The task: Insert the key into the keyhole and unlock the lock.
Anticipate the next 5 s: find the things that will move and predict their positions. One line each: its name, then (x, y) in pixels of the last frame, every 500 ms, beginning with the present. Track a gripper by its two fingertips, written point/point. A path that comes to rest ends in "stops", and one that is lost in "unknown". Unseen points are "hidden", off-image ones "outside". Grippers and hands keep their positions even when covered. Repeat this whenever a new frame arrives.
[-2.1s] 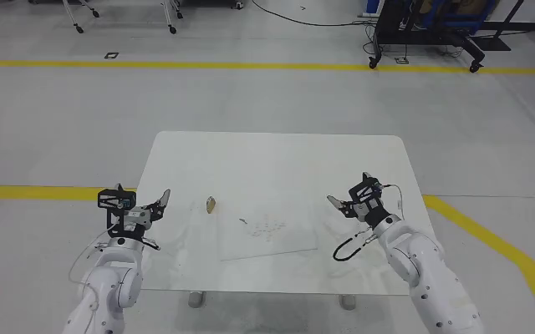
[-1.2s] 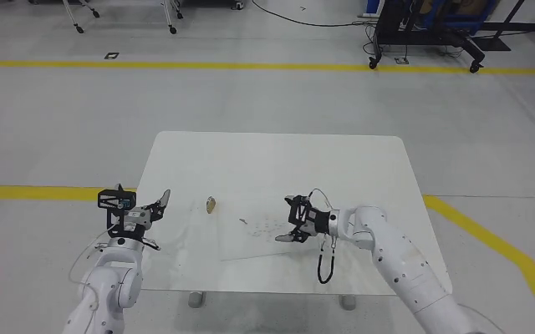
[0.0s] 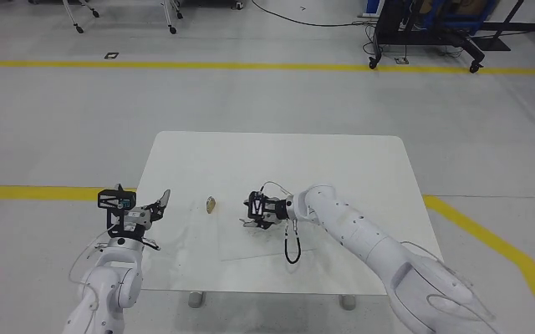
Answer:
small silver key: (243, 221) (243, 219) (245, 214) (249, 213) (249, 213) (249, 210) (253, 209) (256, 208) (258, 204) (259, 194) (255, 185)
white sheet with speckled marks: (266, 225) (265, 223) (268, 222) (273, 223) (273, 223) (273, 222) (276, 225) (278, 241) (278, 261) stops
robot's left gripper: (121, 186)/(174, 192) (121, 186)/(174, 192) (121, 186)/(174, 192) (121, 186)/(174, 192) (175, 178)/(218, 211) (206, 184)/(231, 224) (220, 190)/(238, 230) (226, 191)/(241, 231) (206, 175)/(238, 213) (200, 174)/(234, 210) (221, 176)/(246, 223)
robot's right gripper: (244, 228)/(246, 202) (240, 222)/(241, 212) (241, 212)/(241, 212) (246, 213)/(246, 213) (246, 213)/(246, 213) (245, 211)/(245, 211) (249, 210)/(249, 209) (253, 209)/(253, 209) (256, 204)/(256, 204) (259, 189)/(259, 189) (256, 181)/(256, 181)

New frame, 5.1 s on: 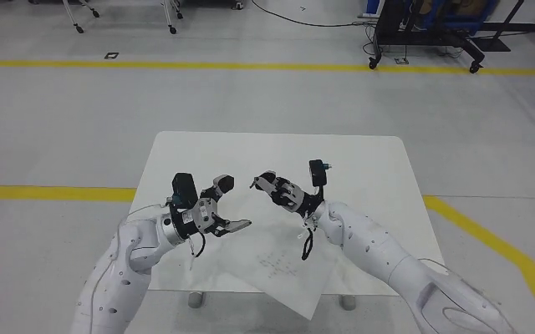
small silver key: (254, 184) (254, 183) (254, 183) (254, 183) (253, 182) (252, 180) (250, 176) (257, 189) (262, 201) (266, 208) (267, 208)
robot's left gripper: (233, 178)/(250, 229) (248, 178)/(253, 207) (246, 177)/(248, 197) (252, 184)/(253, 193) (252, 187)/(252, 187) (250, 184)/(250, 184) (247, 181)/(247, 182) (255, 193)/(255, 194) (259, 205)/(259, 206) (262, 211)/(262, 212) (263, 212)/(263, 213)
robot's right gripper: (257, 178)/(257, 177) (256, 174)/(256, 174) (258, 176)/(258, 176) (256, 177)/(256, 177) (255, 178)/(255, 178) (255, 184)/(255, 174) (262, 201)/(262, 165) (265, 213)/(273, 171) (268, 216)/(277, 182) (267, 221)/(277, 187) (265, 218)/(269, 199)

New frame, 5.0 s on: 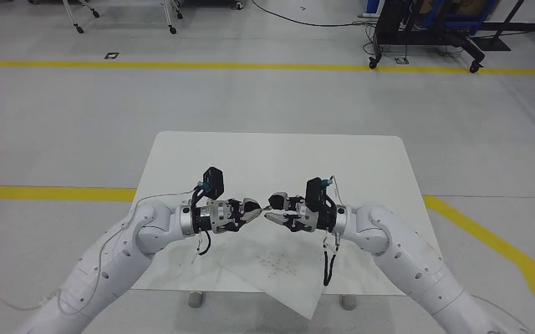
small silver key: (267, 208) (267, 208) (267, 209) (274, 199) (285, 190) (287, 187) (288, 186) (288, 186) (288, 186) (288, 186) (287, 180)
brass padlock: hidden hidden hidden hidden (211, 205) (211, 205) (211, 205) (211, 205) (212, 204) (222, 194) (239, 187)
robot's left gripper: (263, 212)/(263, 213) (263, 213)/(263, 213) (263, 210)/(263, 211) (242, 182)/(255, 220) (193, 188)/(228, 213) (193, 191)/(224, 205) (201, 196)/(221, 207) (206, 198)/(219, 205) (212, 200)/(213, 201) (219, 189)/(220, 189) (230, 176)/(230, 176)
robot's right gripper: (265, 218)/(269, 199) (264, 216)/(266, 206) (265, 211)/(265, 211) (272, 201)/(272, 201) (287, 191)/(287, 191) stops

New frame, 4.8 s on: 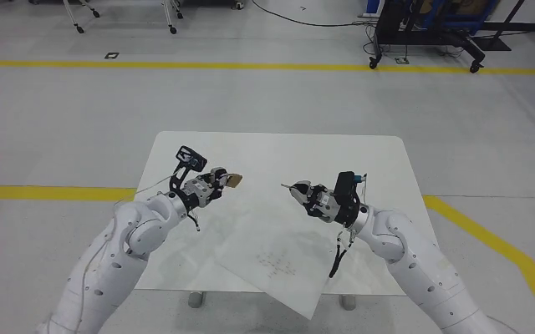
small silver key: (288, 186) (286, 170) (282, 160) (284, 162) (290, 174) (281, 187) (280, 184) (278, 176) stops
brass padlock: (232, 180) (250, 197) (248, 197) (254, 180) (263, 168) (264, 163) (265, 160) (268, 156) stops
robot's left gripper: (230, 175)/(230, 176) (251, 189)/(251, 189) (257, 188)/(257, 188) (263, 171)/(263, 171) (269, 163)/(269, 162) (268, 156)/(268, 156) (270, 152)/(270, 151) stops
robot's right gripper: (289, 188)/(289, 188) (287, 172)/(287, 172) (283, 158)/(283, 158) (288, 167)/(289, 166) (293, 173)/(294, 173) (283, 189)/(283, 189) (283, 182)/(283, 182) (277, 179)/(277, 179) stops

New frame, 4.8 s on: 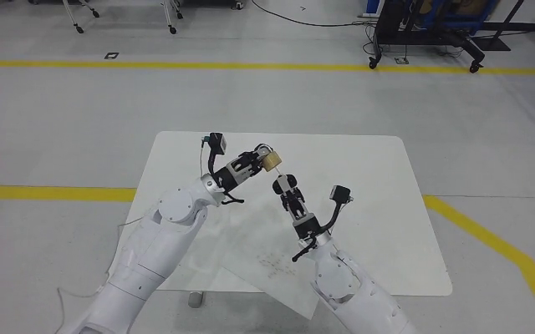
brass padlock: (269, 159) (270, 159) (271, 160) (270, 160) (270, 162) (272, 164) (275, 166) (277, 168) (278, 169) (276, 168) (271, 166)
robot's left gripper: (273, 149)/(273, 148) (273, 149)/(273, 149) (274, 150)/(274, 150) (272, 149)/(272, 149) (273, 153)/(273, 153) (275, 155)/(275, 155) (279, 158)/(279, 158) (281, 162)/(281, 162) (282, 164)/(282, 164) (280, 163)/(280, 162) (273, 159)/(273, 159)
robot's right gripper: (280, 174)/(280, 174) (278, 175)/(278, 175) (277, 176)/(277, 176) (274, 178)/(274, 178) (271, 182)/(272, 182) (273, 182)/(273, 182) (275, 181)/(275, 181) (277, 181)/(277, 181) (277, 180)/(280, 181) (278, 179)/(284, 182) (280, 181)/(290, 186)

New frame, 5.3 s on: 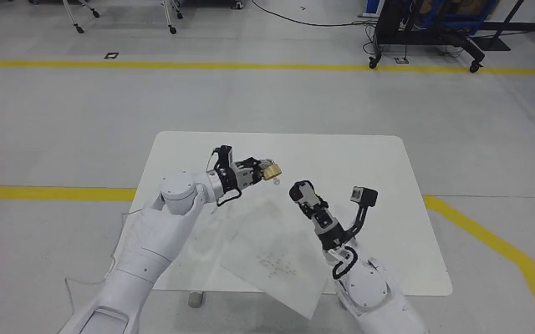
small silver key: (276, 180) (276, 177) (277, 178) hidden (273, 168) (274, 168) (277, 172) (278, 174) stops
robot's left gripper: (274, 164)/(274, 163) (281, 165)/(281, 164) (282, 165)/(282, 164) (283, 165)/(283, 165) (280, 159)/(280, 158) (275, 148)/(275, 147) (281, 157)/(281, 157) stops
robot's right gripper: (305, 185)/(297, 184) (281, 187)/(281, 186) (277, 178)/(277, 178) (281, 165)/(281, 165) (282, 171)/(282, 171) (302, 184)/(296, 178) (292, 169)/(273, 182) (285, 170)/(273, 179) (279, 174)/(275, 177) (278, 174)/(276, 175) (282, 174)/(273, 182)

